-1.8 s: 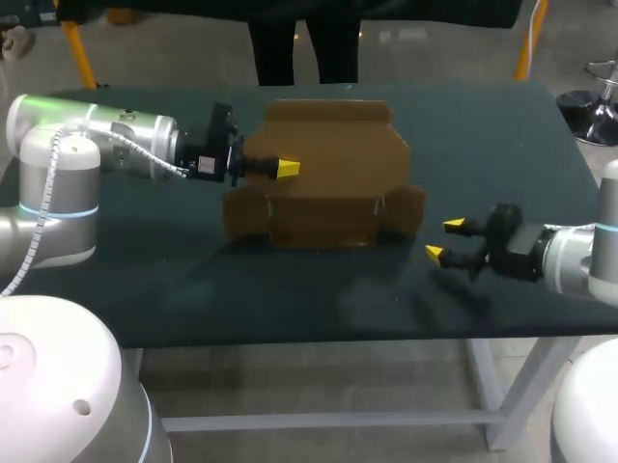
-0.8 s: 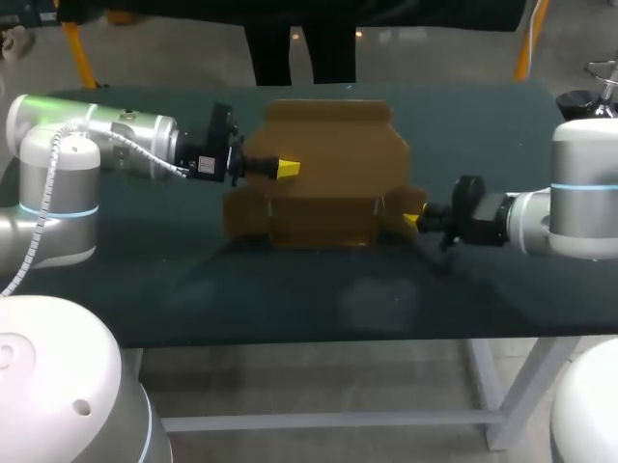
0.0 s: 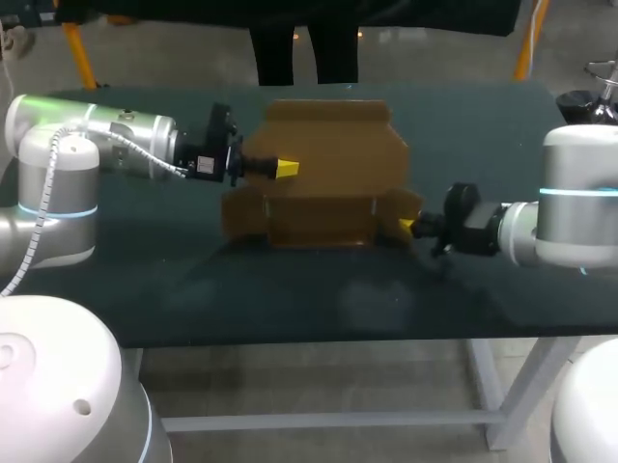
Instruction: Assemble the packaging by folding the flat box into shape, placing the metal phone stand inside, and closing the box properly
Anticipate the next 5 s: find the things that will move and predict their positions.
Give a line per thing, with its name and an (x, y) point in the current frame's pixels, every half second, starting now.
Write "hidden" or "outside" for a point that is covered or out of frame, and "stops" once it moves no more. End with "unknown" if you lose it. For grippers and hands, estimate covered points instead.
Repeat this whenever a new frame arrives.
robot's right gripper: (408, 222) (399, 226) (388, 234) (380, 239) (375, 245) (390, 257) (407, 257) (408, 244) (396, 232) (389, 226) (384, 223)

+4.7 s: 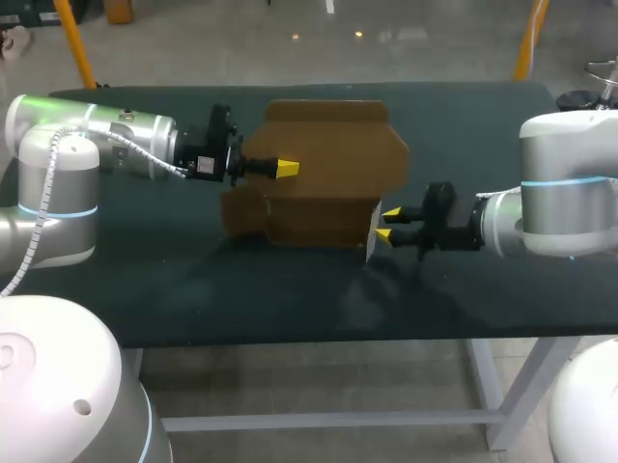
brown cardboard box: (318, 180) (318, 180) (318, 180) (317, 180) (316, 179) (316, 179) (316, 178) (315, 178) (314, 182) (312, 191) (310, 198)
robot's left gripper: (289, 166) (289, 166) (289, 166) (288, 166) (288, 166) (288, 165) (289, 166) (288, 166) (292, 162) (279, 150) (241, 152)
robot's right gripper: (388, 224) (383, 222) (381, 222) (375, 219) (373, 218) (372, 215) (373, 210) (373, 210) (371, 205) (374, 206) (369, 205)

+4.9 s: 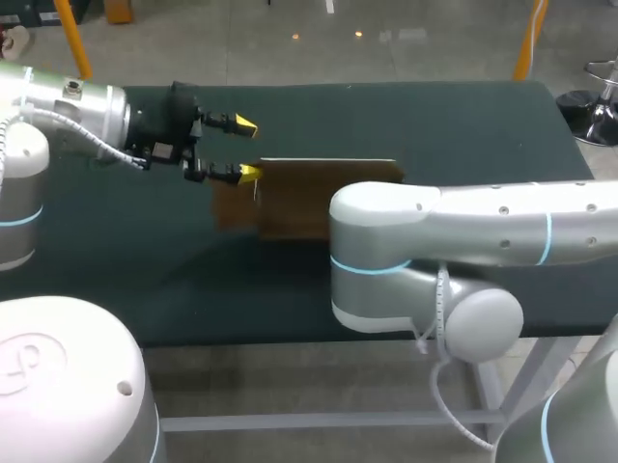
brown cardboard box: (309, 198) (312, 198) (316, 198) (323, 192) (331, 183) (333, 175) (334, 169) (332, 164) (324, 163) (317, 169) (315, 180)
robot's left gripper: (248, 150) (218, 150) (200, 146) (188, 140) (179, 140) (177, 141) (172, 140) (176, 145) (178, 160) (181, 158) (180, 170)
robot's right gripper: (370, 205) (374, 206) (374, 206) (373, 202) (372, 200) (370, 204) (373, 204) (374, 211) (378, 217) (374, 219) (376, 230)

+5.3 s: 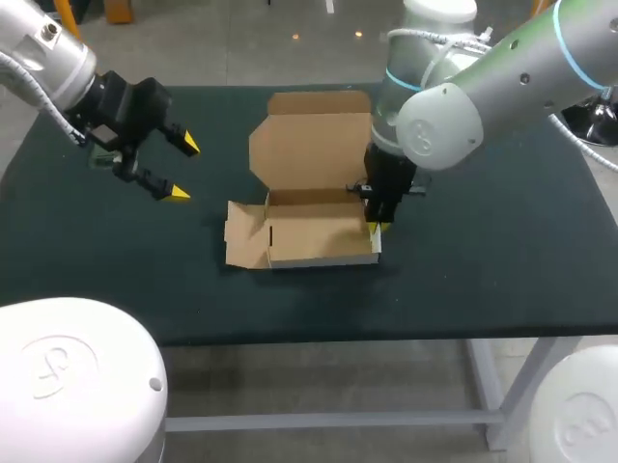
brown cardboard box: (313, 186) (318, 194) (317, 201) (316, 202) (317, 202) (317, 202) (316, 202) (317, 201) (318, 199) (320, 198) (325, 193)
robot's left gripper: (184, 171) (189, 173) (194, 180) stops
robot's right gripper: (379, 227) (385, 233) (386, 241) (384, 240) (384, 242) (384, 242) (383, 243) (384, 243) (385, 243) (387, 241) (391, 235)

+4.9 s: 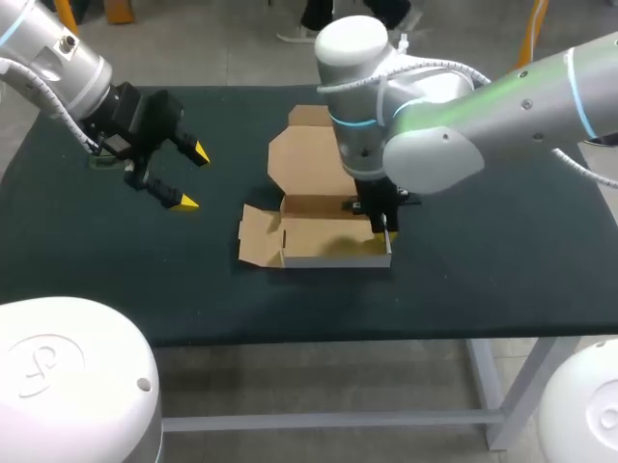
robot's left gripper: (193, 180) (193, 180) (193, 180) (193, 180) (193, 180) (193, 180) (193, 182) (204, 209) (207, 214) (219, 227) (227, 235)

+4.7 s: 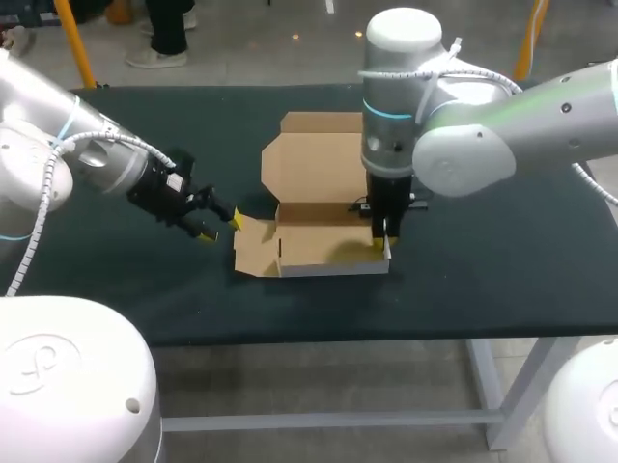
robot's left gripper: (222, 228) (231, 239) (239, 242) (250, 232) (263, 226) (269, 218) (224, 220) (206, 234) (212, 245) (233, 248) (244, 242)

